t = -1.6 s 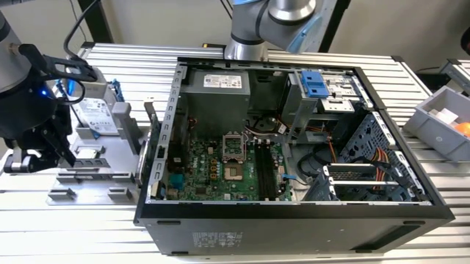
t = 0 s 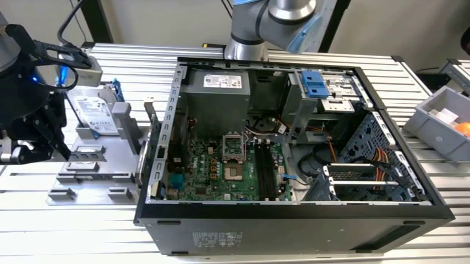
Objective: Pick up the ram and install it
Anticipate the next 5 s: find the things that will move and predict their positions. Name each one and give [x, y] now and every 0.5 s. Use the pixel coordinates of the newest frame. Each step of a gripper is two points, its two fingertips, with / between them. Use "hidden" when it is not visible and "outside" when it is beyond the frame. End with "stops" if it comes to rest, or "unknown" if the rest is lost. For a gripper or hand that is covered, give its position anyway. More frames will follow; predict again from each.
RAM stick: [66, 156] [65, 155] [63, 153] [62, 151] [60, 149] [58, 147] [56, 145] [53, 143] [51, 140] [49, 138] [47, 135]
gripper: [62, 156]/[62, 156] [60, 154]/[60, 154] [59, 152]/[59, 152] [58, 150]/[58, 150] [56, 148]/[56, 148] [55, 146]/[55, 146] [54, 144]/[54, 144] [52, 141]/[52, 141] [50, 139]/[50, 139] [48, 136]/[48, 136] [46, 134]/[46, 134]

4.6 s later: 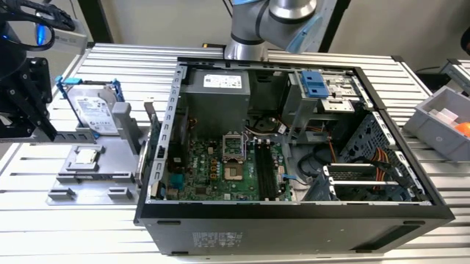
RAM stick: [49, 137] [47, 134] [44, 132] [43, 130] [41, 129] [40, 127] [40, 127] [40, 127] [42, 127] [47, 127] [52, 127]
gripper: [47, 136]/[47, 136] [45, 133]/[45, 133] [44, 131]/[44, 131] [42, 129]/[42, 129] [40, 127]/[40, 127] [39, 125]/[39, 125] [39, 125]/[39, 125] [39, 125]/[39, 125] [41, 125]/[41, 125] [47, 126]/[47, 126] [52, 125]/[52, 125]

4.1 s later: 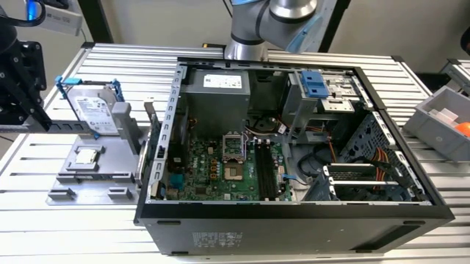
RAM stick: [43, 127] [48, 127] [53, 127] [58, 127] [63, 127] [70, 127] [77, 127] [84, 128] [90, 128] [96, 128] [103, 128]
gripper: [42, 125]/[42, 125] [48, 125]/[48, 125] [53, 125]/[53, 125] [58, 126]/[58, 126] [64, 126]/[64, 126] [71, 126]/[71, 126] [80, 126]/[80, 126] [86, 126]/[86, 126] [92, 126]/[92, 126] [98, 126]/[98, 126] [105, 126]/[105, 126]

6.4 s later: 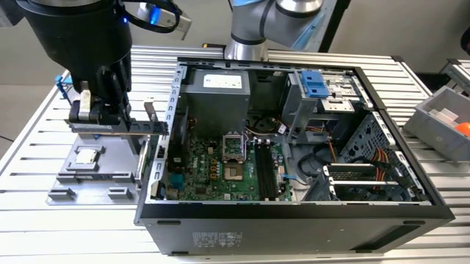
RAM stick: [120, 128] [127, 128] [134, 128] [141, 128] [146, 128] [151, 128] [157, 128] [162, 128] [168, 128] [173, 128] [174, 128]
gripper: [123, 126]/[123, 126] [130, 126]/[130, 126] [137, 126]/[137, 126] [143, 126]/[143, 126] [150, 126]/[150, 126] [156, 126]/[156, 126] [162, 126]/[162, 126] [168, 126]/[168, 126] [174, 126]/[174, 126] [179, 126]/[179, 126] [179, 126]/[179, 126]

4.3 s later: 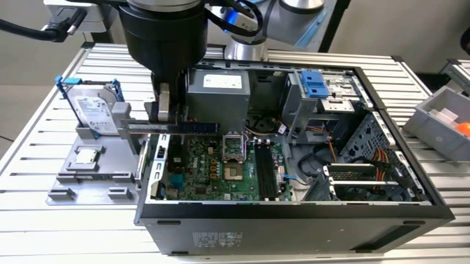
RAM stick: [172, 128] [174, 128] [175, 128] [176, 128] [176, 128] [177, 128] [177, 128] [178, 128] stops

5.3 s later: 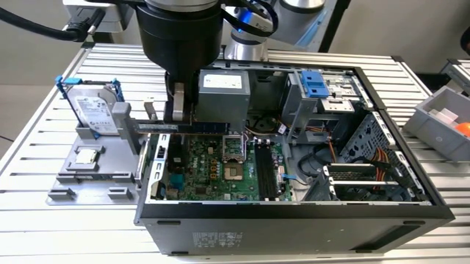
RAM stick: [182, 127] [184, 127] [186, 127] [188, 127] [190, 127] [191, 127] stops
gripper: [187, 127]/[187, 127] [188, 127]/[188, 127] [190, 127]/[190, 127] [192, 127]/[192, 127] [194, 127]/[194, 127] [195, 127]/[195, 127] stops

